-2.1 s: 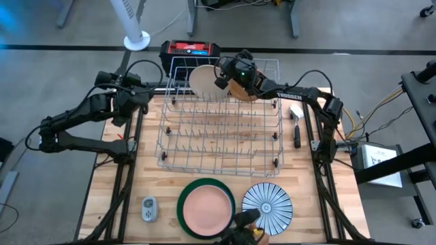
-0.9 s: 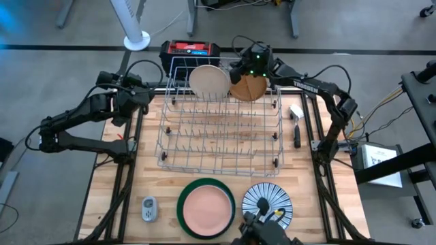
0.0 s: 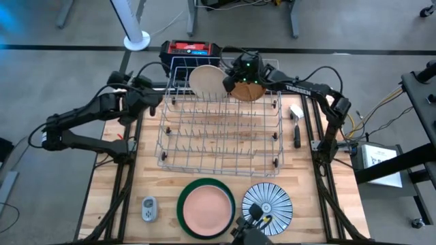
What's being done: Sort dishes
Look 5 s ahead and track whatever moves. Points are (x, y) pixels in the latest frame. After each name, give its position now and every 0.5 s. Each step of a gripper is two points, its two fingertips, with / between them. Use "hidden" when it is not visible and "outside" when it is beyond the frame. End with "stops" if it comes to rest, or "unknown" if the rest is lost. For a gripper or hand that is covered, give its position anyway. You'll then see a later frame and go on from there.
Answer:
robot's left gripper: (134, 71)/(147, 79) (136, 72)/(149, 79) (135, 71)/(148, 79) (135, 71)/(148, 80) (135, 72)/(148, 80) (135, 72)/(148, 80) (135, 72)/(148, 80) (135, 72)/(148, 80) (135, 72)/(148, 80) (135, 72)/(148, 80) (151, 83)/(161, 93)
robot's right gripper: (225, 72)/(225, 72) (224, 72)/(224, 72) (227, 64)/(227, 64) (220, 67)/(220, 67) (220, 70)/(220, 70) (217, 68)/(217, 68) (219, 65)/(219, 65) (220, 69)/(220, 69) (214, 68)/(214, 68) (221, 64)/(221, 64) (232, 81)/(232, 81)

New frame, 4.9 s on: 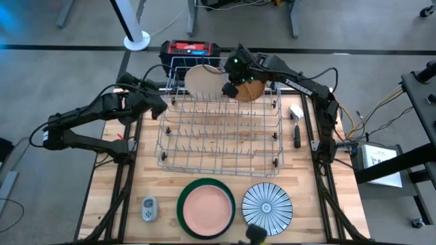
robot's left gripper: (145, 78)/(156, 88) (164, 96)/(172, 108) (181, 116)/(186, 129) (187, 123)/(192, 137) (188, 132)/(191, 147) (187, 132)/(191, 146) (187, 134)/(191, 148) (187, 134)/(191, 148) (187, 137)/(191, 152) (191, 155)/(193, 171) (205, 179)/(206, 193)
robot's right gripper: (230, 77)/(230, 77) (248, 101)/(248, 101) (269, 135)/(269, 135) (275, 166)/(275, 166) (278, 177)/(278, 176) (278, 177)/(279, 175) (277, 177)/(279, 174) (279, 178)/(281, 175) (287, 190)/(289, 186) (289, 199)/(292, 195) (291, 202)/(295, 198)

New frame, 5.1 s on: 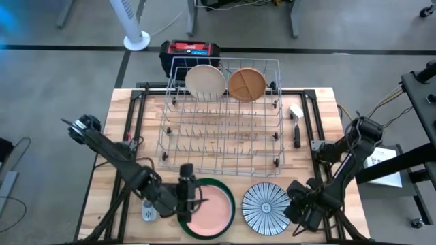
robot's left gripper: (209, 186)/(209, 199) (221, 218)/(221, 218) (234, 229)/(234, 229) (239, 227)/(239, 227) (247, 222)/(247, 222) (251, 220)/(251, 220) (250, 218)/(250, 218) (252, 217)/(252, 217) (252, 217)/(252, 217) (250, 212)/(251, 213) (249, 211)/(250, 214)
robot's right gripper: (292, 202)/(295, 198) (288, 204)/(291, 199) (287, 208)/(290, 204) (288, 209)/(292, 203) (288, 202)/(292, 197) (283, 201)/(287, 197) (283, 199)/(285, 197) (284, 196)/(284, 196) (281, 194)/(281, 194) (282, 195)/(282, 195) (281, 198)/(284, 194)

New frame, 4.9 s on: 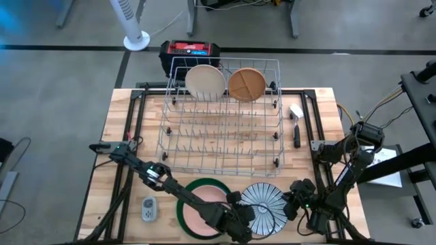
robot's left gripper: (249, 211)/(250, 214) (251, 210)/(252, 214) (251, 208)/(252, 211) (252, 206)/(253, 209) (255, 207)/(256, 210) (253, 206)/(253, 210) (254, 206)/(254, 207) (256, 205)/(257, 206) (257, 205)/(257, 206) (257, 205)/(257, 206) (260, 209)/(260, 211)
robot's right gripper: (282, 197)/(284, 194) (280, 198)/(284, 193) (281, 196)/(284, 192) (282, 190)/(282, 190) (282, 189)/(282, 189) (287, 192)/(287, 192) (289, 197)/(294, 193) (287, 203)/(294, 196) (283, 203)/(287, 197) (283, 196)/(283, 195) (283, 194)/(283, 194)

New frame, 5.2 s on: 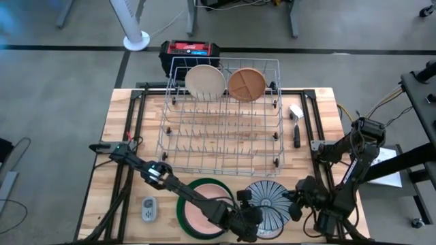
robot's left gripper: (260, 210)/(261, 211) (261, 210)/(261, 211) (248, 201)/(248, 204) (246, 188)/(250, 201) (253, 192)/(255, 206) (254, 197)/(254, 200) (254, 196)/(254, 197) (255, 197)/(255, 199) (256, 198)/(256, 201) (253, 195)/(254, 205) (237, 198)/(237, 208)
robot's right gripper: (285, 193)/(285, 193) (287, 194)/(287, 194) (286, 197)/(287, 197) (285, 197)/(285, 197) (280, 195)/(280, 195) (278, 198)/(278, 198) (280, 205)/(281, 199) (278, 209)/(281, 197) (277, 202)/(277, 201) (278, 202)/(278, 201) (281, 203)/(281, 201)

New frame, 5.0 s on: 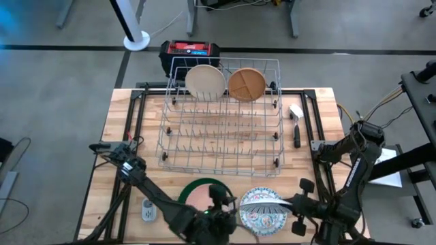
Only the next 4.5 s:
blue striped plate: (267, 206) (265, 169) (263, 137) (262, 124) (268, 103) (267, 93) (256, 85) (249, 81) (251, 85) (253, 88)
robot's left gripper: (237, 198)/(237, 208) (214, 186)/(217, 196) (215, 148)/(217, 157) (242, 150)/(241, 162) (251, 141)/(249, 153) (224, 126)/(222, 139) (198, 114)/(201, 126) (187, 98)/(192, 107) (182, 87)/(187, 97) (183, 90)/(188, 100)
robot's right gripper: (281, 203)/(281, 201) (280, 185)/(281, 184) (280, 127)/(281, 126) (278, 119)/(278, 118) (283, 103)/(283, 102) (284, 93)/(285, 92) (265, 84)/(266, 83) (263, 79)/(264, 78) (264, 86)/(265, 85) (265, 95)/(266, 95)

